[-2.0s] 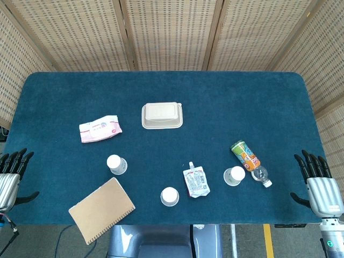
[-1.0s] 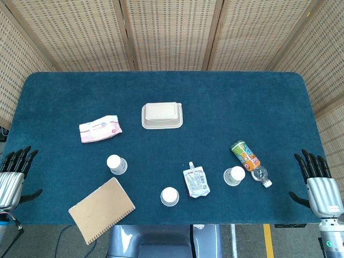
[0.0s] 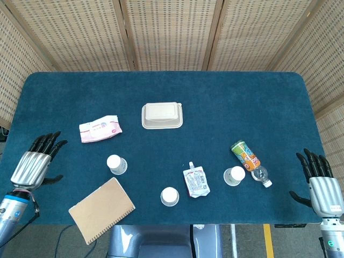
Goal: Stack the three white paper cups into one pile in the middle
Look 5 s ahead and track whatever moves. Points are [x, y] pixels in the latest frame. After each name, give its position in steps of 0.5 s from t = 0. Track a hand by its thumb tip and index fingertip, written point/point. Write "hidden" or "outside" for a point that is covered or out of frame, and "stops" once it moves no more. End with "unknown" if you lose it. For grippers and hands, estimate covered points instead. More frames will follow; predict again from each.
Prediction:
white paper cup: [117, 164] [117, 164] [117, 164] [117, 164] [127, 162] [155, 173] [166, 185] [165, 189] [166, 190] [168, 193] [169, 195]
left robot hand: [63, 176]/[67, 141] [87, 170]/[95, 141] [104, 173]/[115, 149] [112, 170]/[121, 152] [120, 168]/[129, 150] [146, 180]/[154, 161] [156, 192]/[165, 173] [156, 194]/[166, 176] [157, 196]/[167, 176] [156, 196]/[171, 171] [147, 189]/[161, 160]
right robot hand: [290, 191]/[297, 153] [290, 191]/[297, 153] [292, 190]/[300, 152] [294, 190]/[304, 151] [295, 189]/[306, 150] [298, 188]/[311, 149] [301, 187]/[316, 148] [302, 187]/[318, 148] [304, 187]/[319, 148] stops

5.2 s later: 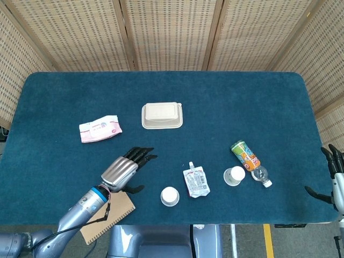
white paper cup: [234, 176] [234, 176] [234, 176] [234, 176] [234, 176] [233, 177] [221, 181] [202, 187] [190, 195] [180, 197] [174, 197]
left robot hand: [144, 187]/[157, 156] [82, 174]/[83, 140] [47, 181]/[42, 147] [38, 180]/[30, 145] [39, 180]/[31, 145] [39, 179]/[30, 145] [37, 178]/[27, 144] [35, 178]/[24, 144] [34, 177]/[23, 143] [32, 177]/[21, 143] [30, 177]/[19, 142]
right robot hand: [305, 187]/[321, 147] [297, 187]/[307, 151] [271, 183]/[270, 156] [247, 182]/[241, 157] [243, 184]/[238, 162] [239, 185]/[236, 166] [227, 189]/[224, 170] [210, 197]/[206, 177] [198, 204]/[194, 184] [189, 206]/[183, 186] [183, 205]/[175, 182]

